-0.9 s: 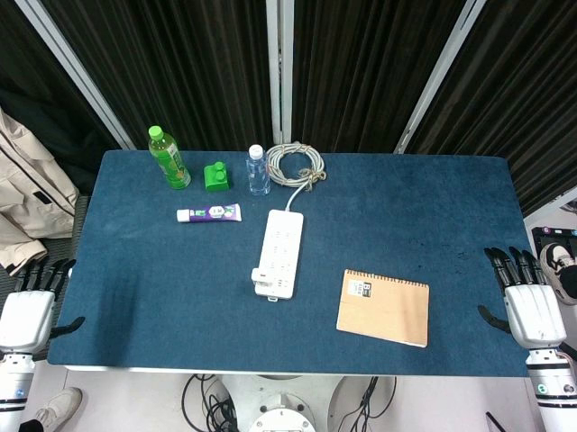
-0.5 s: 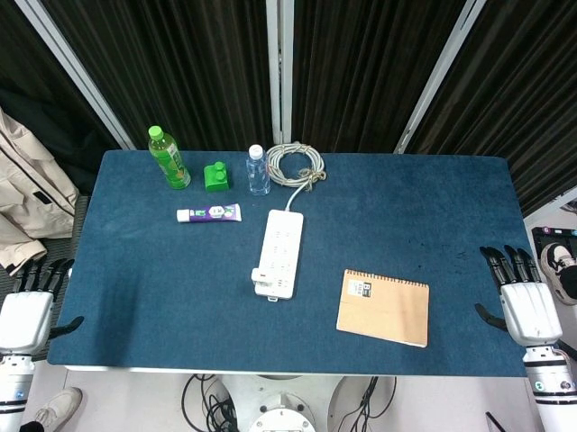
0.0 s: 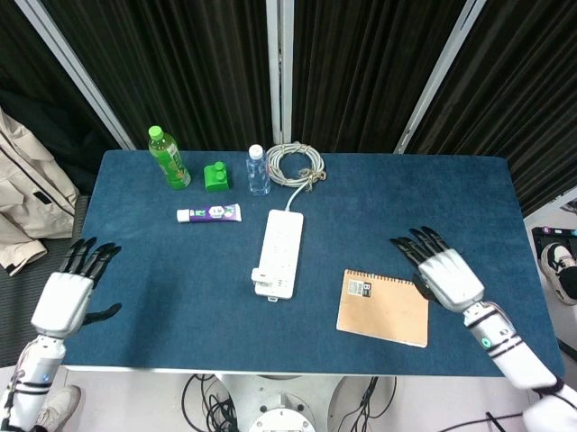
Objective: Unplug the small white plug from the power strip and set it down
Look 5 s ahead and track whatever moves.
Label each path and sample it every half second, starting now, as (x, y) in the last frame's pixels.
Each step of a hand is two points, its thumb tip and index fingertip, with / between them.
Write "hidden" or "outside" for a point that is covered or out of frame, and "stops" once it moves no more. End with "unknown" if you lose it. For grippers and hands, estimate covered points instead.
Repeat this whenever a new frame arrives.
small white plug: (262, 276) (262, 276) (262, 276) (262, 276) (262, 276) (262, 276) (262, 274) (262, 272) (259, 269) (233, 262) (211, 252)
left robot hand: (120, 305)/(121, 247) (209, 288)/(230, 243) (238, 291)/(269, 253) (253, 294)/(282, 263) (262, 290)/(280, 270) (267, 287)/(278, 274) (266, 285)/(277, 273) (266, 283)/(276, 271) (263, 281)/(274, 268) (234, 275)/(246, 259) (186, 272)/(193, 238)
right robot hand: (415, 276)/(390, 239) (320, 266)/(289, 244) (308, 257)/(279, 234) (305, 257)/(278, 235) (305, 257)/(277, 237) (304, 257)/(277, 237) (304, 257)/(277, 237) (304, 258)/(277, 238) (307, 260)/(280, 241) (310, 250)/(284, 231) (360, 244)/(337, 216)

